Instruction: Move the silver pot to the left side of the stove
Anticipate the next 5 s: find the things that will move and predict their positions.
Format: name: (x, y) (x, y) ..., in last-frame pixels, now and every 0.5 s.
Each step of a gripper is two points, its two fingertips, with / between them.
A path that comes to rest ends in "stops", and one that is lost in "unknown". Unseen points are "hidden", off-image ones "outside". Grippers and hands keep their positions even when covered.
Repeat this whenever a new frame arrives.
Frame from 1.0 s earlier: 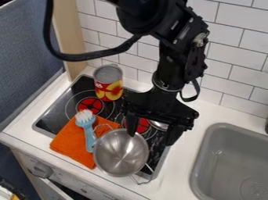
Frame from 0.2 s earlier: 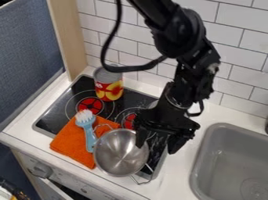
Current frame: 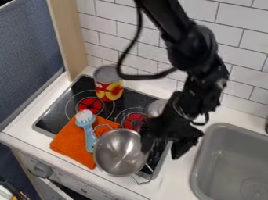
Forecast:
silver pot: (121, 153) (122, 152) (123, 154) (126, 155) (126, 152) (112, 145) (90, 124) (67, 108) (60, 103) (57, 102) (58, 105)
black robot gripper: (144, 153)/(175, 159) (144, 163)/(171, 169) (144, 163)/(164, 168) (147, 164)/(153, 168) (147, 160)/(153, 164) (132, 152)/(139, 156) (111, 127)/(118, 130) (88, 106)/(94, 108) (79, 100)/(85, 100) (74, 98)/(81, 98) (67, 100)/(85, 98)

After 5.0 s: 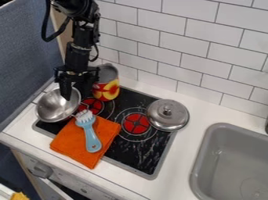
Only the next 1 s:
black robot gripper: (67, 100)/(85, 98) (67, 94)/(89, 93) (69, 84)/(95, 82)

